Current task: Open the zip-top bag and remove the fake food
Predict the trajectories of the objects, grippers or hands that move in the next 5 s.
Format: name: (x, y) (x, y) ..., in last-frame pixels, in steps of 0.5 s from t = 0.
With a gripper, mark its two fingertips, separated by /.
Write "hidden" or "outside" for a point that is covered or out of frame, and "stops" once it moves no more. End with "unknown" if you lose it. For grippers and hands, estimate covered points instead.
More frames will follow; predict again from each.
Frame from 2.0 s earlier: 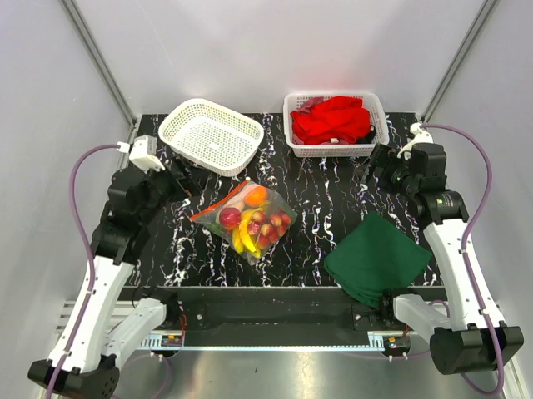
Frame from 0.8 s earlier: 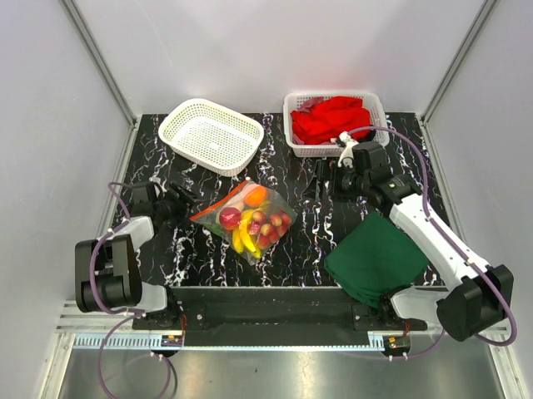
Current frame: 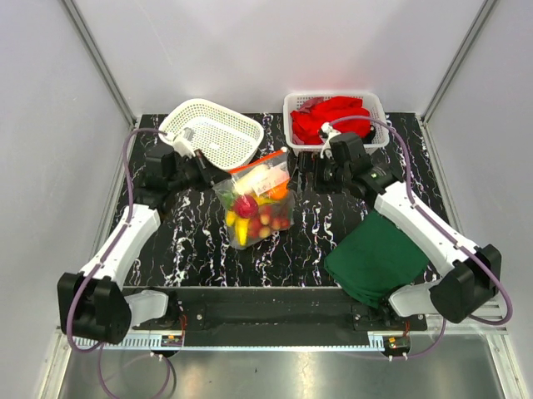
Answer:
clear zip-top bag: (257, 199) (256, 201) (257, 203) (256, 211) (251, 215) (251, 215) (250, 211) (253, 210) (261, 220) (260, 217) (264, 221)
white radish with green leaves: (246, 183) (247, 187) (247, 191) (248, 198) (240, 202) (238, 205) (238, 203) (238, 207) (245, 213) stops
fake orange: (277, 189) (279, 194) (278, 197) (278, 203) (274, 205) (274, 205) (273, 203) (277, 203) (287, 219) stops
fake red apple: (245, 206) (244, 210) (244, 214) (245, 222) (241, 225) (241, 227) (240, 225) (243, 226) (248, 236) (247, 232) (251, 235)
fake yellow bananas: (242, 219) (237, 218) (237, 221) (236, 228) (234, 229) (234, 230) (234, 228) (243, 225) (252, 234) (252, 229) (256, 232)
bunch of small red fruits: (269, 219) (264, 219) (265, 222) (265, 228) (262, 230) (262, 230) (262, 228) (266, 224) (277, 240) (274, 236) (281, 239)
robot's left gripper: (230, 175)/(230, 175) (239, 182)/(239, 182) (238, 187)/(238, 187) (240, 193)/(241, 194) (243, 182)/(259, 191) (254, 179)/(268, 191) (263, 180)/(263, 180) (264, 184)/(264, 184) (272, 196)/(272, 196) (273, 198)/(273, 198) (283, 185)/(289, 195)
robot's right gripper: (288, 186)/(313, 187) (288, 174)/(313, 171) (278, 161)/(302, 172) (278, 169)/(289, 175) (281, 173)/(281, 173) (280, 173)/(280, 173) (282, 166)/(300, 174) (294, 194)/(309, 183) (290, 202)/(296, 183) (287, 197)/(287, 195) (287, 197)/(287, 197)

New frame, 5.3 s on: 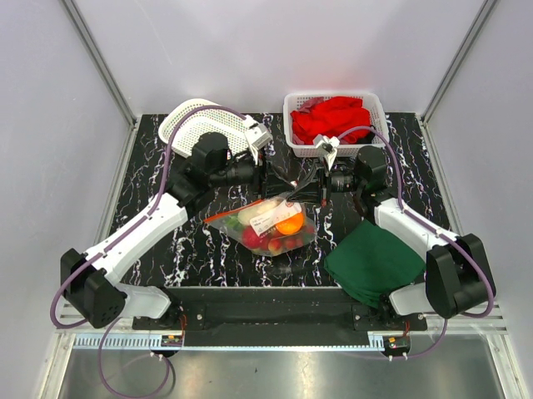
clear zip-top bag: (266, 224) (266, 224) (266, 223) (267, 221) (273, 217) (275, 216) (275, 216) (273, 217) (273, 215) (273, 217) (274, 219)
white radish with green leaves: (252, 214) (252, 214) (252, 213) (252, 211) (260, 212) (261, 210) (260, 210) (260, 211) (259, 209) (261, 214) (266, 217)
fake orange: (290, 223) (290, 223) (289, 221) (289, 218) (294, 210) (296, 210) (296, 212) (296, 213) (293, 208) (286, 205) (286, 206)
fake red apple: (254, 237) (254, 237) (254, 235) (255, 234) (264, 234) (263, 233) (261, 233) (263, 234) (265, 234) (273, 237) (278, 240)
robot's left gripper: (290, 179)/(295, 187) (293, 181)/(296, 184) (294, 184)/(294, 185) (282, 190)/(283, 190) (241, 216)/(242, 216) (229, 241)/(235, 241) (235, 194)/(249, 201) (254, 192)/(263, 199) (262, 196)/(262, 196) (257, 194)/(257, 194) (264, 195)/(264, 195)
robot's right gripper: (286, 198)/(286, 198) (287, 198)/(287, 198) (286, 196)/(286, 196) (287, 192)/(287, 192) (296, 181)/(296, 181) (295, 183)/(295, 183) (291, 186)/(291, 186) (291, 187)/(291, 187) (287, 181)/(290, 178) (297, 176)/(317, 184) (287, 196)/(295, 198)

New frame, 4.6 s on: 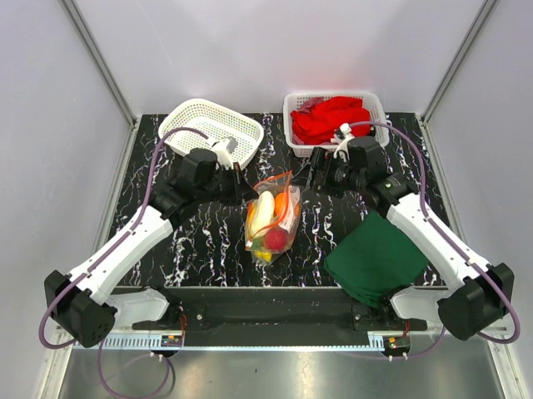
white radish with green leaves: (261, 217) (267, 217) (262, 218) (264, 218) (263, 220) (262, 218) (261, 216) (263, 194) (229, 117) (231, 136) (237, 141)
robot's left gripper: (258, 195)/(258, 195) (265, 196)/(265, 196) (250, 198)/(250, 198) (265, 196)/(269, 198) (266, 205)/(274, 208) (257, 204)/(275, 211) (259, 207)/(272, 212) (260, 190)/(273, 196) (222, 106)/(236, 108) (232, 125)/(242, 127) (224, 135)/(245, 139)
robot's right gripper: (293, 181)/(312, 187) (286, 200)/(290, 201) (294, 205)/(294, 205) (292, 207)/(292, 207) (291, 207)/(291, 207) stops

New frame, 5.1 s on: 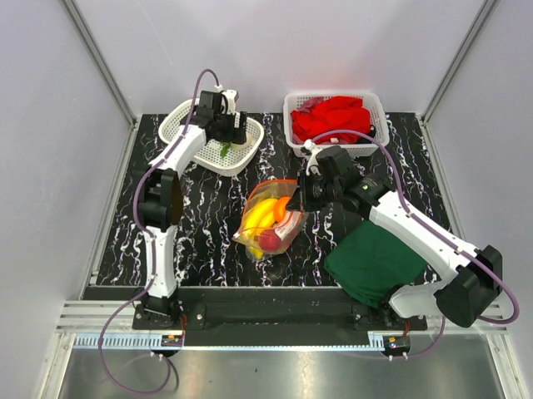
clear zip-top bag: (272, 219) (269, 216) (269, 218) (276, 221) (288, 227) (290, 231) (291, 235) (287, 230) (280, 224) (276, 220) (276, 220)
fake orange: (285, 209) (282, 206) (283, 206) (292, 212) (306, 226) (303, 227) (301, 229) (288, 214) (260, 181) (229, 133) (228, 153)
fake yellow bananas: (260, 223) (258, 222) (258, 223) (264, 226) (270, 228) (272, 229) (271, 233) (269, 235) (265, 230) stops
bunch of small red fruits: (283, 235) (282, 233) (284, 233) (291, 238) (296, 245) (297, 247) (297, 253) (296, 254) (293, 246) stops
robot's left gripper: (224, 136)/(244, 139) (251, 152)/(259, 157) (277, 189)/(279, 190) (275, 193)/(285, 194) (283, 204)/(302, 204) (298, 210)/(318, 212) (305, 223)/(315, 225) (283, 206)/(295, 209) (246, 166)/(260, 167) (216, 127)/(228, 123) (216, 148)/(232, 143)
robot's right gripper: (287, 208)/(287, 208) (283, 200)/(283, 200) (288, 200)/(288, 200) (291, 200)/(291, 200) (299, 214)/(299, 214) (307, 224)/(307, 224) (307, 224)/(307, 224) (301, 219)/(301, 219) (284, 202)/(284, 202) stops

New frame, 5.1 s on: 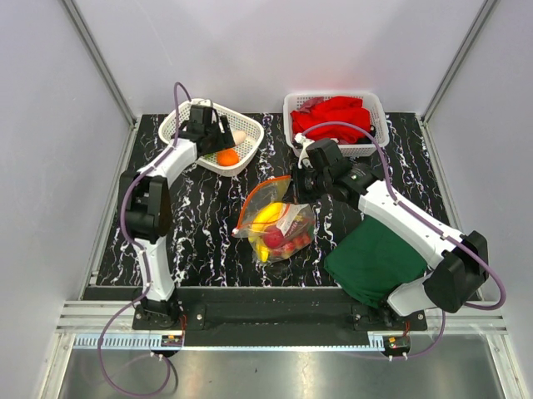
clear zip-top bag: (276, 220) (276, 220) (275, 223) (274, 225) (273, 227) (274, 230) (276, 234) (278, 238) (275, 236) (271, 233) (270, 230)
fake red apple: (272, 237) (272, 237) (272, 239) (272, 241) (272, 243) (271, 244) (271, 245) (273, 248) (271, 239) (260, 187) (225, 133)
fake yellow bananas: (265, 227) (265, 227) (264, 230) (263, 232) (263, 233) (264, 234) (267, 236) (269, 239) (266, 239) (262, 237) (260, 236)
robot's left gripper: (214, 149)/(233, 143) (225, 168)/(242, 168) (272, 213)/(280, 216) (270, 203)/(275, 204) (271, 213)/(274, 213) (268, 222)/(283, 227) (267, 235)/(284, 242) (272, 245)/(284, 250) (265, 230)/(278, 235) (259, 185)/(273, 192) (214, 126)/(229, 124)
robot's right gripper: (284, 200)/(284, 200) (282, 202)/(282, 202) (278, 205)/(278, 205) (278, 207)/(278, 207) (279, 209)/(279, 209) (281, 216)/(281, 216) (285, 228)/(285, 228) (286, 230)/(286, 230) (284, 226)/(284, 226) (285, 220)/(285, 220) (283, 213)/(283, 213)

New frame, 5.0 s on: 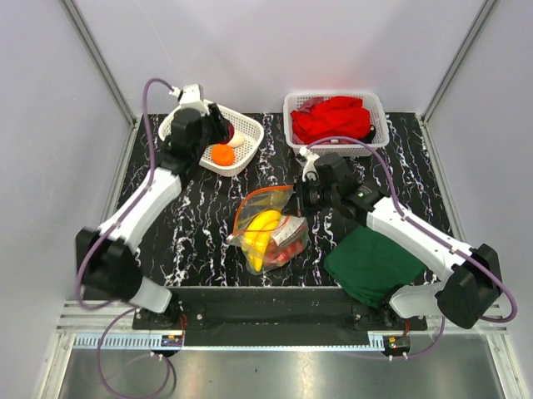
clear zip-top bag: (270, 229) (269, 229) (265, 229) (263, 232) (267, 237) (270, 236) (272, 237) (273, 240) (275, 241) (278, 244) (279, 245)
fake orange: (222, 155) (219, 155) (214, 154) (210, 153) stops
fake red apple: (223, 131) (234, 145) (236, 151) (234, 148) stops
fake yellow bananas: (260, 236) (258, 236) (254, 237) (252, 239) (253, 244) (255, 245) (257, 247) (257, 248) (259, 249) (261, 252) (261, 254)
robot's left gripper: (214, 125)/(228, 122) (224, 138)/(241, 134) (212, 138)/(231, 135) (263, 203)/(267, 204) (271, 221)/(272, 221) (272, 224)/(277, 226) (279, 230)/(283, 232) (280, 232)/(291, 238) (288, 233)/(294, 237) (294, 239)/(305, 246) (290, 232)/(290, 232)
robot's right gripper: (283, 212)/(283, 212) (280, 212)/(280, 212) (272, 213)/(272, 213) (268, 214)/(268, 214) (278, 220)/(278, 220) (283, 220)/(283, 220) (284, 220)/(284, 220) (288, 225)/(288, 225) (289, 226)/(289, 226) (297, 226)/(297, 226) (304, 221)/(304, 221)

